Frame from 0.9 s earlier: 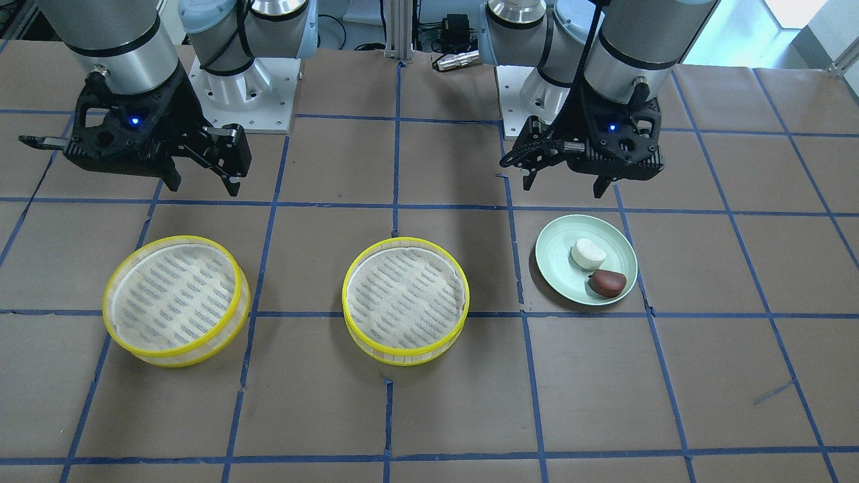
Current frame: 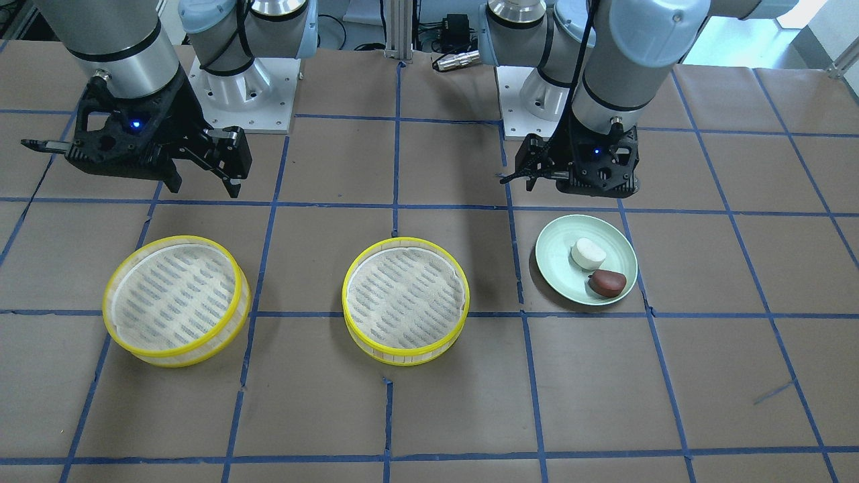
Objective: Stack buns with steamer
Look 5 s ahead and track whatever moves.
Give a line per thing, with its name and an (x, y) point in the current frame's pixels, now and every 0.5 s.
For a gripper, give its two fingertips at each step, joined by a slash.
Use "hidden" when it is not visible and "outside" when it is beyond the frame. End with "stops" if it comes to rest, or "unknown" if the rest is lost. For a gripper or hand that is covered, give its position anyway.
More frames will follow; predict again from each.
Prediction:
yellow-rimmed steamer basket: (176, 301) (176, 301) (176, 301) (176, 301) (178, 300) (183, 298) (154, 274) (156, 259) (246, 272) (336, 285) (397, 292)
robot's left gripper: (588, 192)/(530, 186) (601, 208)/(550, 206) (604, 249)/(558, 248) (605, 254)/(566, 253) (591, 256)/(574, 255) (547, 267)/(543, 266) (460, 258)/(455, 258) (467, 255)/(424, 259) (525, 269)/(471, 269) (610, 273)/(562, 270) (614, 280)/(569, 277)
robot's right gripper: (236, 192)/(182, 188) (177, 207)/(125, 202) (130, 262)/(85, 262) (139, 289)/(98, 288) (136, 291)/(107, 291) (122, 293)/(118, 293) (88, 276)/(83, 276) (58, 245)/(53, 245) (152, 266)/(147, 266) (289, 284)/(284, 283) (336, 281)/(332, 280)

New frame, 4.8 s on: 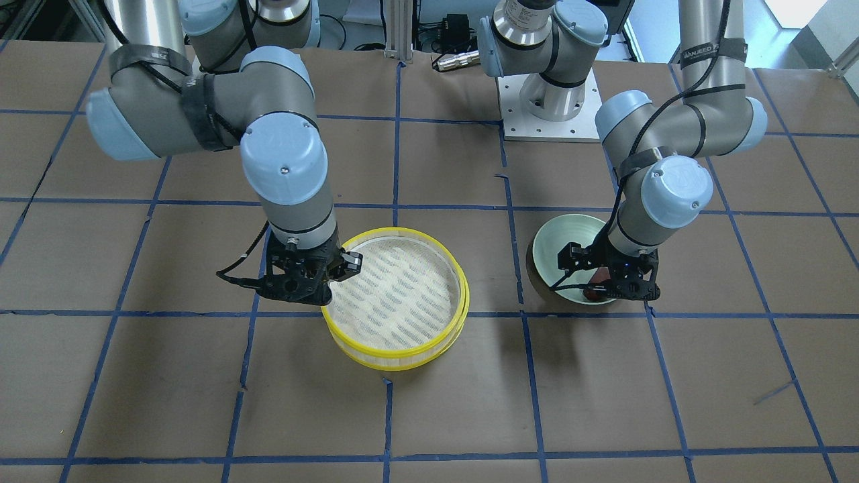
brown bun: (600, 283) (600, 283) (597, 282) (577, 270) (558, 259) (534, 252) (493, 265) (452, 278) (442, 282) stops
robot's left gripper: (613, 275)/(568, 272) (617, 281)/(575, 278) (604, 281)/(588, 280) (595, 273)/(589, 273) (575, 253)/(570, 252) (511, 248)/(507, 247) (440, 266)/(428, 264) (456, 261)/(400, 254) (464, 262)/(406, 252) (572, 224)/(510, 218) (653, 164)/(587, 164)
robot's right gripper: (326, 281)/(322, 280) (341, 280)/(337, 279) (343, 273)/(338, 273) (347, 271)/(338, 271) (356, 269)/(312, 264) (281, 230)/(219, 217) (253, 196)/(188, 187) stops

